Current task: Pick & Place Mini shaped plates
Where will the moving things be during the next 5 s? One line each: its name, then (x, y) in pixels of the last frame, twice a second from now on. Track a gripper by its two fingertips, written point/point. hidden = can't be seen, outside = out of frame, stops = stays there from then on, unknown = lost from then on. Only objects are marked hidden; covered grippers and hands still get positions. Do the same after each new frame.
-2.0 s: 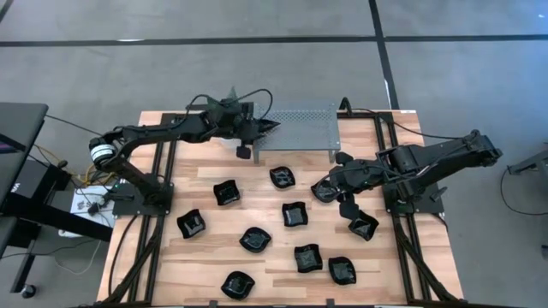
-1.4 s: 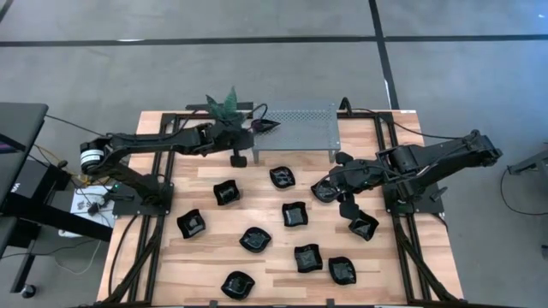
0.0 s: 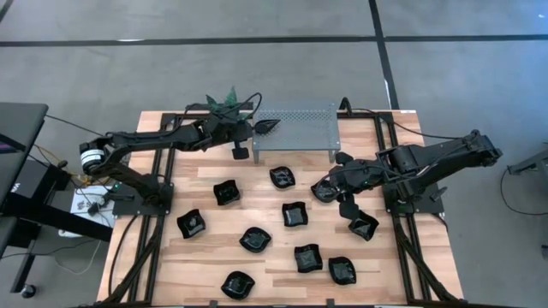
black square plate: (295, 214) (295, 214) (295, 214) (295, 214) (295, 214) (293, 214) (288, 207) (289, 169) (303, 118) (298, 121) (297, 121)
robot's left gripper: (254, 129)/(254, 129) (252, 154)/(252, 156) (241, 162)/(241, 166) (242, 163)/(242, 167) stops
robot's right gripper: (324, 197)/(324, 188) (311, 201)/(311, 193) (306, 186)/(307, 179) (301, 223)/(300, 217) (297, 229)/(296, 220) (300, 224)/(299, 218) (305, 212)/(305, 212) (313, 173)/(313, 172) (307, 131)/(307, 131) (303, 131)/(303, 131) (300, 131)/(300, 127)

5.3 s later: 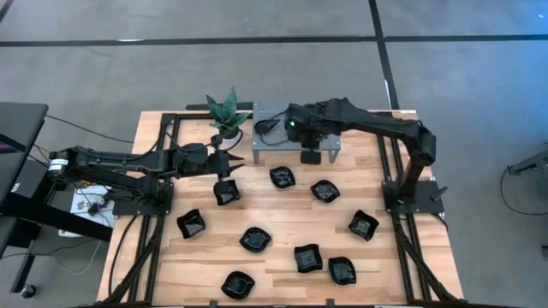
black square plate: (363, 225) (363, 225) (363, 225) (363, 225) (364, 224) (370, 220) (372, 218) (372, 217) (355, 198) (315, 154) (299, 133)
robot's right gripper: (304, 143)/(304, 139) (336, 177)/(338, 173) (363, 227)/(366, 224) (355, 235)/(357, 231) (355, 232)/(357, 229) (356, 233)/(358, 229) (359, 227)/(361, 224) (360, 225)/(361, 222) (356, 224)/(356, 224) (311, 172)/(311, 172) (299, 123)/(299, 123)

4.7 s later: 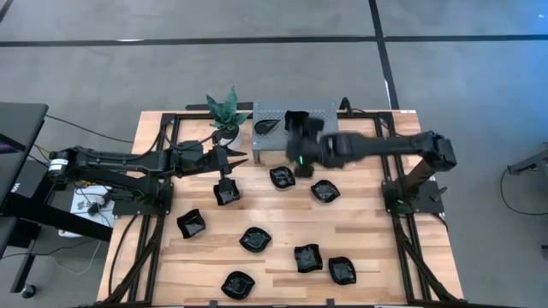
black square plate: (300, 137) (299, 130) (299, 124) stops
black square plate: (226, 192) (226, 192) (226, 192) (226, 192) (226, 192) (226, 192) (226, 192) (255, 169) (284, 147) (297, 123) (298, 116)
robot's left gripper: (248, 155)/(248, 159) (248, 155)/(249, 159) (248, 155)/(249, 159) (253, 181)/(253, 186) (253, 190)/(253, 199) (233, 196)/(235, 204) (227, 198)/(230, 204) (247, 195)/(247, 195) (276, 160)/(276, 160) (299, 130)/(299, 130) (296, 125)/(296, 125)
robot's right gripper: (296, 144)/(296, 143) (297, 123)/(297, 122) (296, 127)/(296, 124) (304, 132)/(304, 127) (308, 161)/(308, 156) (310, 160)/(310, 155) (312, 163)/(312, 158) (312, 163)/(312, 158) (313, 164)/(313, 160) (321, 167)/(321, 162) (320, 169)/(320, 164)

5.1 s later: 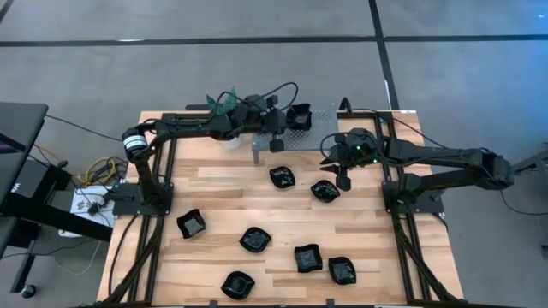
black square plate: (191, 223) (191, 223) (191, 223) (191, 223) (191, 223) (192, 223) (208, 218) (248, 185) (285, 132) (290, 123) (295, 115)
robot's left gripper: (296, 124)/(296, 124) (297, 124)/(298, 129) (286, 158)/(286, 166) (237, 207)/(238, 213) (200, 231)/(202, 235) (194, 233)/(197, 237) (199, 235)/(200, 236) (250, 194)/(250, 195) (289, 138)/(289, 138) (293, 126)/(293, 126) (293, 126)/(293, 127)

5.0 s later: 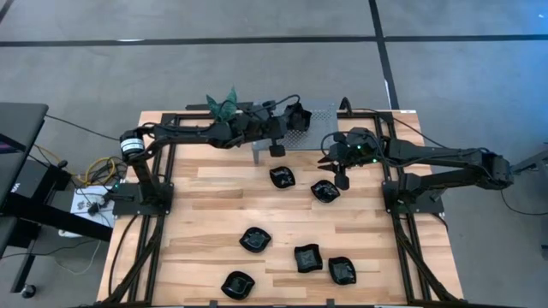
black square plate: (308, 258) (308, 258) (308, 258) (308, 258) (308, 258) (311, 256) (314, 255) (310, 252) (303, 212) (301, 139) (301, 112)
robot's left gripper: (293, 126)/(293, 127) (295, 121)/(296, 125) (283, 147)/(284, 153) (242, 154)/(243, 161) (243, 161)/(243, 167) (248, 163)/(249, 169) stops
robot's right gripper: (318, 167)/(318, 163) (318, 168)/(318, 163) (317, 178)/(317, 174) (301, 182)/(300, 178) (302, 223)/(299, 214) (314, 266)/(312, 253) (319, 273)/(318, 262) (319, 268)/(319, 265) (312, 238)/(312, 238) (302, 136)/(302, 136) (303, 123)/(303, 123)

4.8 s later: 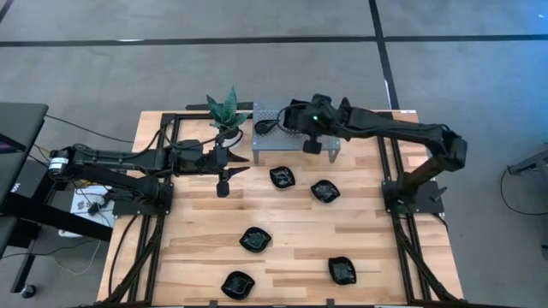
black leaf-shaped plate: (325, 191) (325, 191) (325, 191) (325, 191) (325, 191) (325, 191) (321, 189) (320, 172) (323, 145) (325, 124) (326, 123)
robot's right gripper: (303, 123)/(303, 123) (302, 125)/(302, 124) (299, 134)/(300, 129) (312, 147)/(312, 141) (328, 194)/(330, 189) (324, 205)/(326, 201) (325, 200)/(326, 197) (319, 191)/(319, 190) (325, 144)/(325, 144) (327, 135)/(327, 135) (322, 136)/(323, 134)

